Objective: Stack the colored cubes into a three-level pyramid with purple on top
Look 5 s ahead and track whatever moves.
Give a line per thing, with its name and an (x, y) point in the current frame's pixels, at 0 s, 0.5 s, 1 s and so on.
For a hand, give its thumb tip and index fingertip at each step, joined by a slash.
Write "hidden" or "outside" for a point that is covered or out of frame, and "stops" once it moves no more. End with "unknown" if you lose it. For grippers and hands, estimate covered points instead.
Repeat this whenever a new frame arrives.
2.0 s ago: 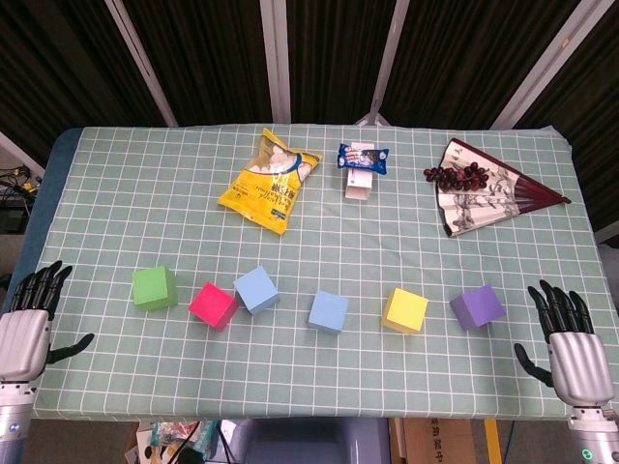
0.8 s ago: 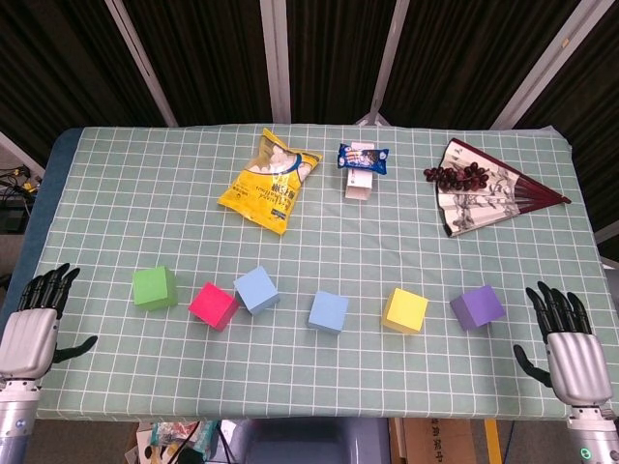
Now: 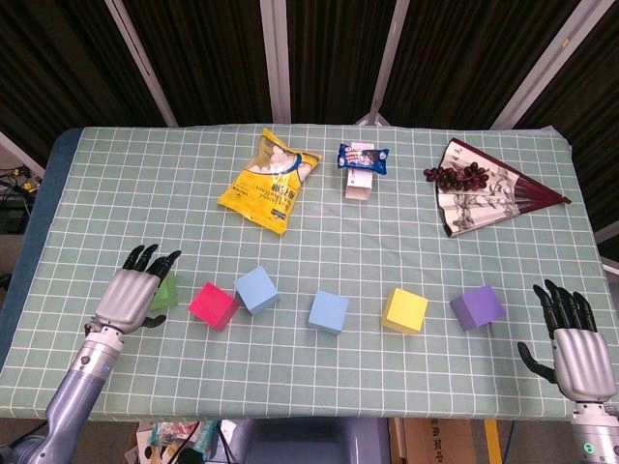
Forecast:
red cube: (214, 306) (214, 306) (214, 306) (213, 306) (220, 303) (237, 291) (247, 287) (247, 280) (247, 283) (247, 285) (251, 284)
light blue cube: (256, 290) (256, 290) (256, 290) (256, 290) (259, 290) (273, 288) (280, 287) (280, 287) (280, 287) (281, 288) (285, 289)
left hand: (165, 317)/(180, 252) (198, 319)/(221, 258) (207, 325)/(233, 265) (215, 327)/(239, 266) (224, 323)/(242, 260) (243, 310)/(257, 247) (254, 306)/(267, 243) (252, 298)/(266, 235) (254, 301)/(269, 239) (256, 303)/(271, 241) (260, 304)/(274, 242)
right hand: (519, 343)/(535, 286) (528, 343)/(545, 286) stops

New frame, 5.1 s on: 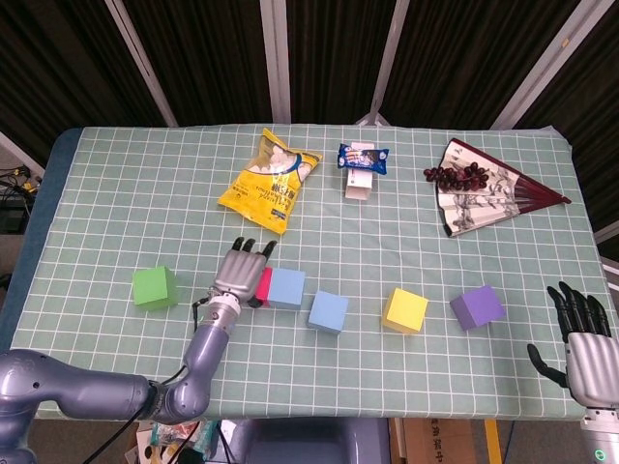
left hand: (261, 304)/(275, 242) (263, 304)/(278, 243) (263, 304)/(278, 243) (263, 304)/(277, 245) (260, 305)/(276, 244) (256, 309)/(272, 249) (257, 311)/(274, 252) (257, 310)/(274, 250) (250, 300)/(264, 237) (208, 291)/(216, 222) (163, 292)/(159, 218)
right hand: (529, 345)/(548, 287) (529, 345)/(548, 287) (529, 345)/(548, 287) (529, 345)/(548, 287) (529, 345)/(548, 287) (528, 346)/(547, 288) (528, 346)/(548, 288) (529, 346)/(548, 288) (528, 347)/(545, 289) (516, 347)/(532, 288) (465, 341)/(471, 277)

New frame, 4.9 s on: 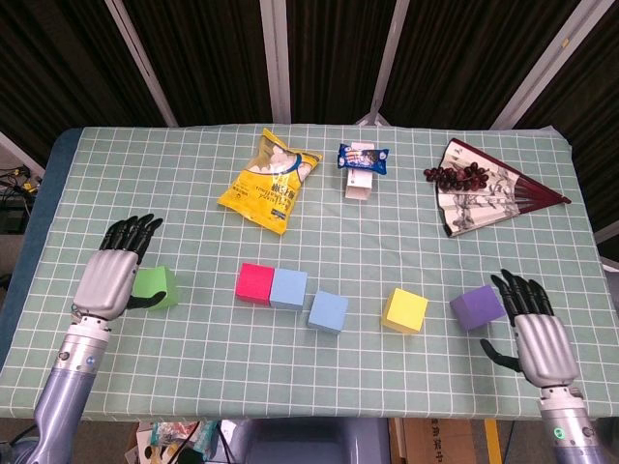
light blue cube: (328, 312) (328, 312) (328, 312) (328, 312) (328, 311) (326, 306) (330, 299) (328, 297) (323, 295) stops
left hand: (164, 293)/(161, 220) (159, 286)/(151, 211) (155, 282)/(146, 206) (154, 280)/(144, 203) (155, 279)/(143, 202) (154, 278)/(142, 201) (155, 277)/(144, 201) (156, 277)/(144, 201) (155, 277)/(143, 201) (153, 276)/(141, 200) (151, 275)/(137, 198)
right hand: (482, 340)/(491, 276) (397, 346)/(390, 281) (345, 352)/(333, 290) (332, 342)/(323, 283) (330, 332)/(325, 274) (329, 325)/(323, 266) (334, 317)/(324, 259) (334, 315)/(321, 258) (330, 313)/(315, 257) (327, 311)/(313, 255) (325, 308)/(310, 254)

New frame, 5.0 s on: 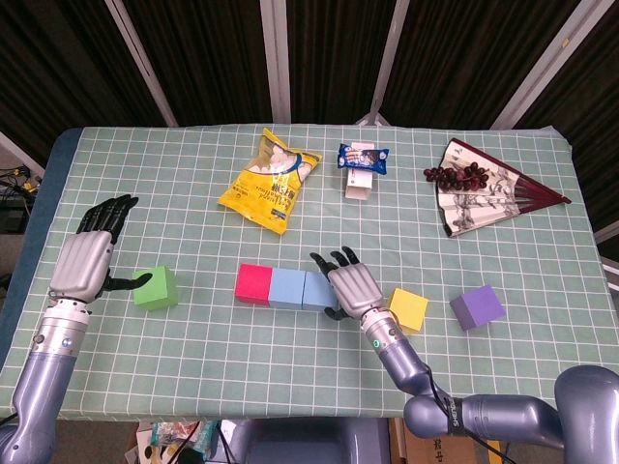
left hand: (151, 275)/(137, 198) (151, 275)/(137, 199) (151, 275)/(138, 200) (151, 275)/(138, 200) (151, 276)/(138, 200) (152, 277)/(140, 202) (154, 279)/(150, 205) (168, 270)/(179, 201) (192, 274)/(216, 213) (208, 286)/(238, 230) (224, 295)/(254, 241)
right hand: (325, 308)/(310, 254) (324, 309)/(309, 255) (322, 309)/(304, 255) (320, 310)/(300, 257) (325, 311)/(304, 259) (339, 310)/(320, 256) (388, 305)/(377, 246) (430, 309)/(427, 247) (442, 306)/(443, 243) (444, 302)/(448, 238) (444, 300)/(450, 235)

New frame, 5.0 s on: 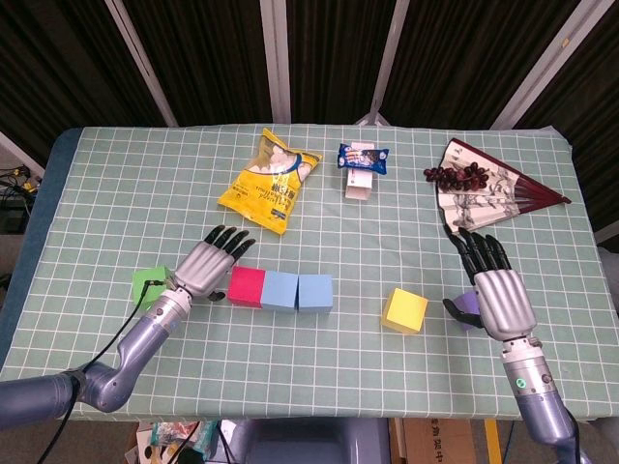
red cube: (246, 287) (254, 286) (263, 287) (268, 287) stops
light blue cube: (280, 291) (288, 289) (297, 289) (302, 289) stops
light blue cube: (315, 293) (321, 293) (329, 292) (335, 291) stops
left hand: (224, 295)/(254, 241) (236, 293)/(267, 239) (244, 295)/(276, 242) (246, 294)/(276, 240) (225, 286)/(248, 225) (183, 283)/(189, 214) (152, 295)/(148, 224) (150, 298)/(146, 226) (151, 297)/(146, 225) stops
right hand: (444, 300)/(450, 235) (444, 299)/(452, 235) (444, 299)/(452, 235) (443, 300)/(452, 235) (450, 301)/(458, 236) (465, 310)/(473, 245) (474, 324)/(480, 258) (463, 338)/(465, 272) (439, 350)/(437, 286) (423, 340)/(421, 280) (418, 326)/(418, 268)

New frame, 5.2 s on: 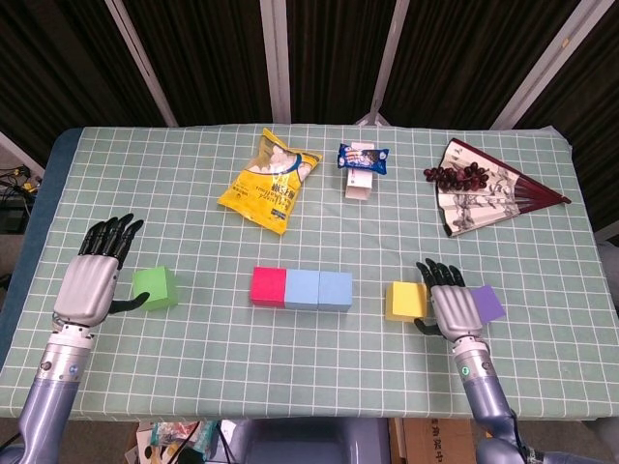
yellow cube: (406, 302) (407, 300) (406, 299) (400, 299) (382, 289) (355, 282) (327, 277) (323, 279) (319, 281) stops
left hand: (149, 294)/(143, 221) (149, 293)/(142, 221) (150, 293)/(141, 220) (151, 294)/(143, 221) (150, 294)/(142, 221) (147, 290)/(137, 217) (143, 286)/(130, 212) stops
right hand: (416, 320)/(417, 263) (414, 317)/(413, 261) (411, 316)/(405, 260) (404, 317)/(398, 259) (387, 307)/(378, 246) (360, 301)/(349, 239) (331, 297)/(318, 234) (325, 298)/(321, 233) (321, 300)/(318, 236) stops

